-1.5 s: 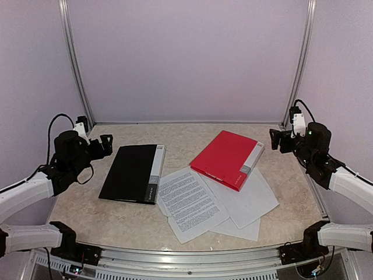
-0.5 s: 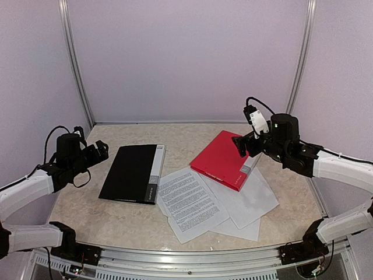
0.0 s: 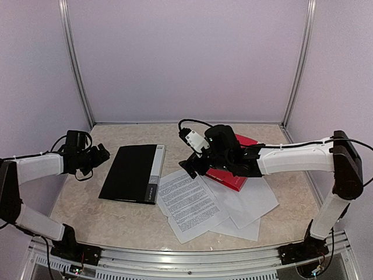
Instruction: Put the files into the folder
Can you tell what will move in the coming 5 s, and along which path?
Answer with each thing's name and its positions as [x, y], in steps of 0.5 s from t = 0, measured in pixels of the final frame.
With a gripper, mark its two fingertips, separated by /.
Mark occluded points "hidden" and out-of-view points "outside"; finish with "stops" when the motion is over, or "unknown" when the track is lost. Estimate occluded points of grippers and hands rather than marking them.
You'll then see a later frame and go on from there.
black folder: [134, 173] [138, 174] [142, 175] [145, 176] [145, 176] [145, 176] [145, 175] [145, 174] [148, 173] [161, 169] [174, 163]
robot's left gripper: [93, 165]/[108, 153] [98, 166]/[111, 155] [113, 169]/[126, 159] [125, 174]/[139, 166] [122, 172]/[137, 164] [103, 164]/[119, 152] [101, 165]/[117, 153] [107, 173]/[122, 161] [121, 175]/[136, 164] [116, 159]/[132, 148] [117, 156]/[133, 144]
robot's right gripper: [179, 165]/[196, 146] [147, 193]/[160, 173] [147, 205]/[158, 186] [163, 211]/[174, 192] [166, 211]/[174, 190] [155, 209]/[160, 190] [156, 208]/[158, 193] [157, 205]/[159, 192] [167, 200]/[167, 198] [181, 190]/[181, 190] [198, 177]/[198, 177]

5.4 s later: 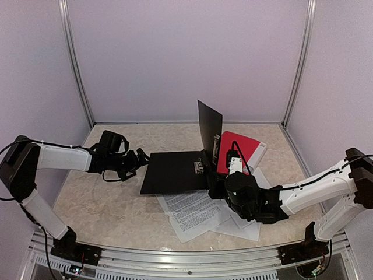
black folder: [191, 160] [193, 160] [193, 159] [181, 162] [170, 164] [161, 169] [160, 174] [163, 175] stops
printed text sheet: [189, 204] [189, 204] [189, 204] [186, 205] [181, 207] stops
robot's left gripper: [136, 173]/[151, 161] [153, 179]/[161, 168] [156, 162]/[156, 162] [147, 141]/[147, 141] [138, 141]/[138, 141] [122, 152]/[122, 152] [108, 172]/[113, 170] [108, 179]/[122, 174] [102, 167]/[123, 159] [142, 166]/[160, 160] [181, 178]/[191, 184]
robot's right gripper: [213, 174]/[213, 174] [215, 173]/[215, 173] [216, 173]/[217, 174] [210, 173]/[228, 175] [196, 163]/[219, 162] [193, 186]/[206, 180] [191, 190]/[202, 186] [193, 191]/[204, 186] [190, 190]/[205, 184] [198, 181]/[212, 175] [215, 197]/[224, 195]

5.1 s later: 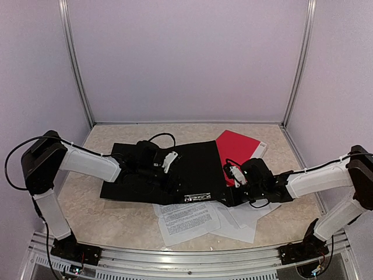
robot's left gripper: [183, 180]/[192, 188] [191, 185]/[194, 198] [192, 192]/[194, 204] [192, 194]/[193, 202] stops
robot's right gripper: [216, 198]/[224, 196] [212, 196]/[218, 195] [210, 198]/[216, 197] [208, 198]/[213, 197] [207, 197]/[211, 197] [210, 198]/[211, 198] [208, 197]/[210, 197] [209, 197]/[210, 197] [209, 196]/[210, 196] [208, 194]/[209, 194] [207, 192]/[207, 192]

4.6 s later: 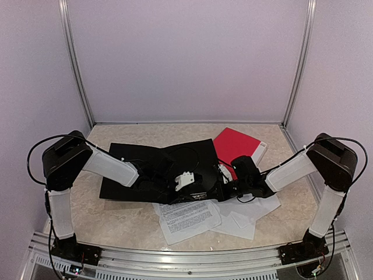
robot's left gripper: [192, 195]/[193, 201] [192, 194]/[193, 200] [192, 192]/[195, 203] [183, 186]/[190, 205] [173, 184]/[182, 204] [162, 186]/[174, 206] [157, 182]/[170, 201] [169, 169]/[186, 184] [176, 179]/[191, 196] [180, 179]/[194, 197] [181, 181]/[195, 199]
robot's right gripper: [208, 194]/[208, 194] [207, 191]/[207, 191] [203, 190]/[204, 189] [200, 194]/[202, 193] [188, 189]/[191, 187] [176, 197]/[181, 194] [177, 194]/[185, 188] [212, 186]/[222, 181] [232, 199]/[251, 193] [261, 187]/[280, 188] [268, 196]/[283, 198]

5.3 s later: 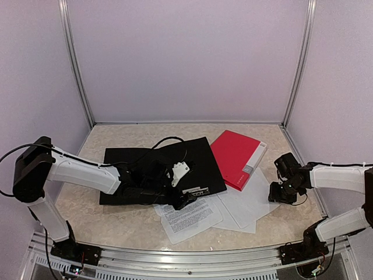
blank white sheet: [240, 192] [241, 192] [248, 190] [280, 177] [265, 148] [207, 123] [203, 138] [202, 145] [201, 152] [197, 160] [193, 162]
red folder: [230, 159] [230, 159] [232, 159] [238, 160] stops
robot's left gripper: [183, 181]/[196, 199] [183, 181]/[196, 200] [183, 179]/[196, 198] [181, 168]/[197, 185] [173, 159]/[192, 170] [159, 147]/[180, 153] [149, 153]/[171, 158] [149, 156]/[171, 161] [150, 159]/[171, 164] stops
robot's right gripper: [269, 198]/[279, 200] [274, 196]/[276, 197] [278, 183]/[279, 183] [296, 150]/[296, 150] [272, 124]/[272, 124] [230, 103]/[230, 103] [228, 137]/[228, 137] [224, 135]/[224, 135] [213, 149]/[213, 149] [215, 163]/[216, 163] [212, 164]/[212, 164]

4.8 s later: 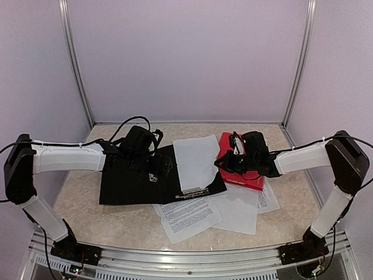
blank white sheet: [196, 162] [187, 163] [187, 166] stops
robot's right gripper: [215, 164]/[215, 164] [208, 161]/[209, 161] [212, 169]/[212, 169] [215, 170]/[215, 170] [213, 174]/[213, 174] [214, 178]/[214, 178] [214, 180]/[214, 180] [213, 181]/[213, 181] [212, 181]/[214, 182] [212, 179]/[216, 180] [211, 179]/[219, 180]

